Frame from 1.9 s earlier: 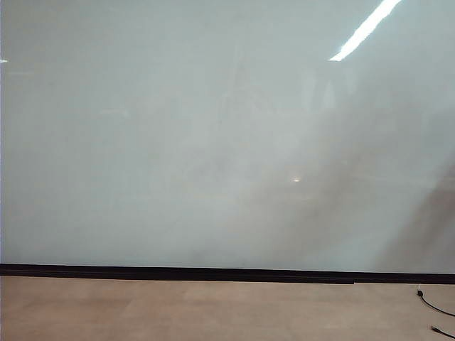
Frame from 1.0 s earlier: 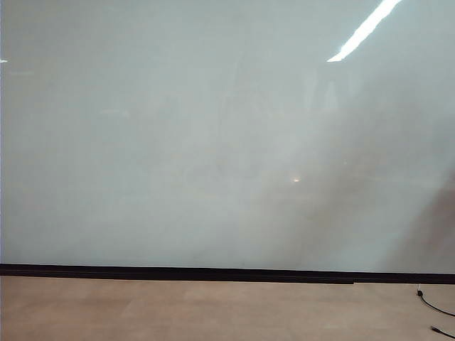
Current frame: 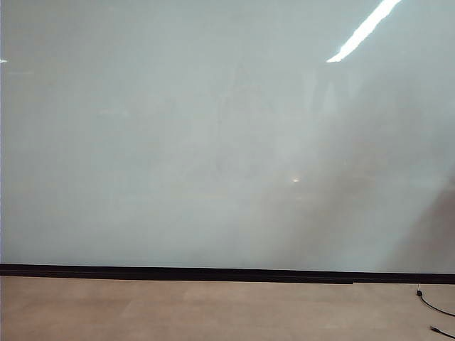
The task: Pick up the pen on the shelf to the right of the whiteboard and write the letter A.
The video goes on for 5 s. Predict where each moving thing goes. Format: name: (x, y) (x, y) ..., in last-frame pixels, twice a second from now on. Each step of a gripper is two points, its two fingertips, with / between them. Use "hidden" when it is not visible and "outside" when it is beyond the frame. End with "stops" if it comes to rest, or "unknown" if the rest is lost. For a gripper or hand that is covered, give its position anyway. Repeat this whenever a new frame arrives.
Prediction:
black and white marker pen: hidden hidden hidden hidden hidden hidden hidden hidden (322, 111) (258, 129) (245, 122)
robot's right gripper: outside outside outside outside outside outside outside (434, 103)/(439, 103) (319, 101)/(323, 100) (263, 121)/(266, 119) (247, 106)/(250, 104)

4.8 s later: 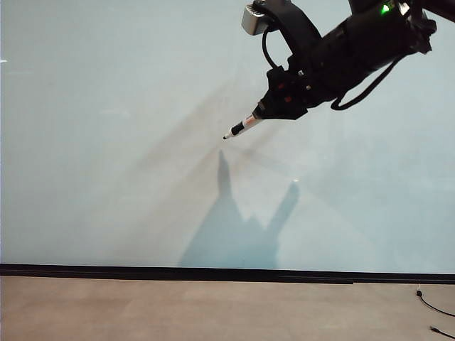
black and white marker pen: (247, 124) (242, 120) (241, 117) (242, 115) (245, 104) (249, 90) (252, 78) (258, 63) (263, 49) (266, 45) (268, 31)
robot's right gripper: (254, 115)/(257, 114) (247, 104)/(249, 103) (248, 111)/(251, 109) (250, 107)/(252, 105) (251, 99)/(254, 98) (258, 80)/(261, 78) (261, 66)/(264, 64) (268, 53)/(271, 51) (274, 38)/(277, 37) (276, 34)/(279, 32) (278, 28)/(281, 26)

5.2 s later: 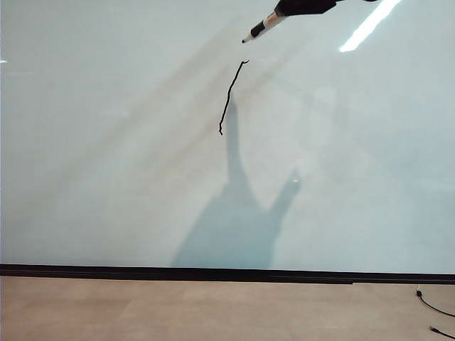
black and white marker pen: (269, 22) (269, 29) (268, 51) (267, 50) (265, 55) (269, 64) (274, 74) (282, 87) (288, 94) (293, 102) (298, 109)
robot's right gripper: (277, 10)/(281, 8) (278, 20)/(282, 21) (272, 46)/(276, 47) (271, 40)/(275, 42) (271, 47)/(275, 49) (275, 57)/(279, 58) (280, 67)/(284, 68) (291, 83)/(295, 84) (295, 88)/(300, 89) (299, 96)/(303, 97) (313, 105)/(317, 106)

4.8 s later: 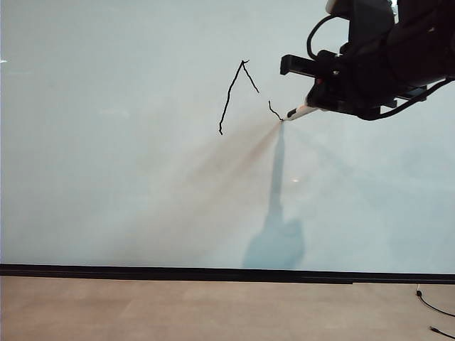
black and white marker pen: (304, 109) (287, 107) (267, 101) (249, 93) (247, 90) (251, 87) (263, 83) (270, 82) (276, 80) (282, 79) (307, 56)
robot's right gripper: (307, 103)/(311, 104) (313, 105)/(317, 106) (265, 80)/(269, 80) (253, 88)/(257, 89) (250, 80)/(253, 80) (255, 79)/(259, 79) (269, 73)/(273, 73) (276, 73)/(280, 73) (283, 69)/(287, 69) (288, 71)/(292, 71) (304, 37)/(309, 36)

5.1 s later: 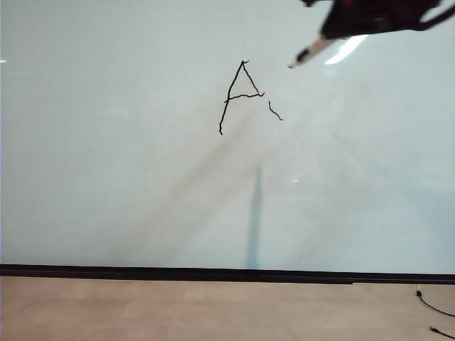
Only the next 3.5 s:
black and white marker pen: (316, 48) (379, 75) (420, 103) (441, 126) (448, 141) hidden hidden hidden
robot's right gripper: (325, 34)/(330, 33) (398, 58)/(404, 57) (445, 85)/(450, 85) outside outside outside outside outside

